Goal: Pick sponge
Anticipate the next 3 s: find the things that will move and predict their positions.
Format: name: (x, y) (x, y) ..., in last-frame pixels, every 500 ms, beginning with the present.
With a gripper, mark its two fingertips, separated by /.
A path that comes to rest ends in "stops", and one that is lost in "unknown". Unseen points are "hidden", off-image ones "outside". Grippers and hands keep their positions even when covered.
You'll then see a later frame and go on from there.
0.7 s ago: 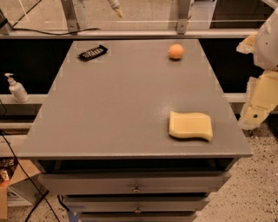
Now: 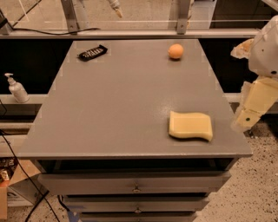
yellow sponge: (191, 126) (191, 126) (191, 126) (191, 126) (191, 122) (192, 118) (192, 113)
robot gripper: (236, 128)/(232, 53) (227, 129)/(224, 58) (218, 130)/(216, 63) (195, 137)/(196, 79) (184, 134)/(187, 88) (179, 127)/(182, 93) (174, 119)/(178, 98)

